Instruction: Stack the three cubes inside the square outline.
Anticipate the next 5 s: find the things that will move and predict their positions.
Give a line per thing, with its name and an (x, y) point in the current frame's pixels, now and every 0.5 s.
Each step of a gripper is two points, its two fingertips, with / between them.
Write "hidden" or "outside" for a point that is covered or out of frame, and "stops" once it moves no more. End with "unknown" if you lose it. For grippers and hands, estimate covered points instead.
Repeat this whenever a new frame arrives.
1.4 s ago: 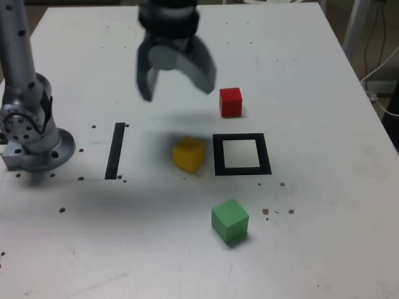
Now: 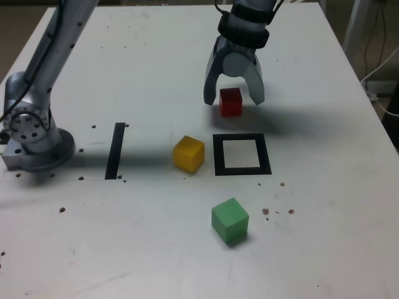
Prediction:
red cube: (231, 102) (230, 102) (226, 102) (227, 109) (233, 129) (239, 149) stops
yellow cube: (188, 154) (188, 154) (188, 154) (188, 154) (188, 154) (188, 154) (188, 154) (188, 154) (188, 154) (188, 154) (179, 152)
gripper: (234, 111)/(215, 104) (225, 106)/(217, 103) (225, 107)/(217, 105) (226, 113)/(217, 110) (236, 144)/(226, 141) (249, 160)/(230, 154) (278, 163)/(226, 146) (230, 136)/(175, 122) (201, 170)/(154, 147) (198, 176)/(159, 153) (171, 166)/(159, 158)

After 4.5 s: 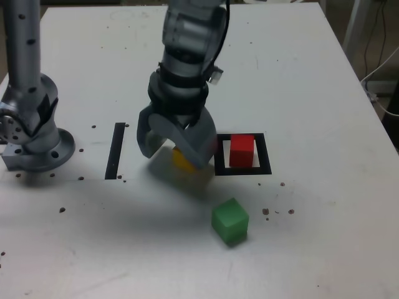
yellow cube: (188, 154) (179, 152) (174, 140) (185, 126) (211, 127) (237, 127) (246, 131) (244, 134) stops
gripper: (198, 176)/(159, 153) (171, 166)/(159, 158) (171, 164)/(158, 157) (184, 130)/(170, 123) (254, 134)/(238, 130) (250, 143)/(235, 138) (248, 150)/(233, 145) (244, 151)/(229, 146) (280, 162)/(227, 143) (278, 142)/(224, 125) (277, 165)/(214, 138)

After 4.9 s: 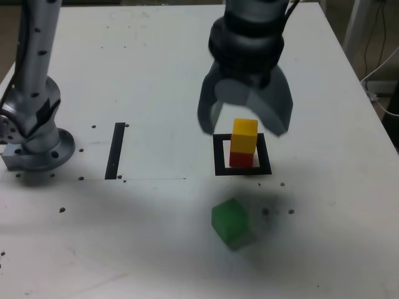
green cube: (230, 221) (230, 221) (230, 221) (230, 221) (230, 221) (228, 219) (237, 166) (238, 116) (237, 103) (242, 111) (245, 115)
gripper: (278, 147)/(216, 126) (272, 211)/(215, 166) (263, 239)/(214, 190) (252, 259)/(211, 215) (218, 225)/(209, 216) (221, 229)/(213, 220) (228, 197)/(219, 189) (240, 116)/(228, 113) (236, 114)/(225, 111) (241, 122)/(229, 119) (282, 133)/(228, 118)

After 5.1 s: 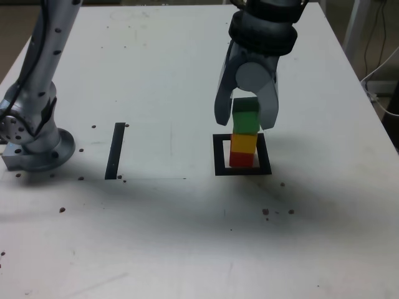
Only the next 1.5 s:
gripper: (285, 134)/(227, 118) (281, 139)/(223, 121) (275, 106)/(213, 93) (209, 93)/(149, 79)

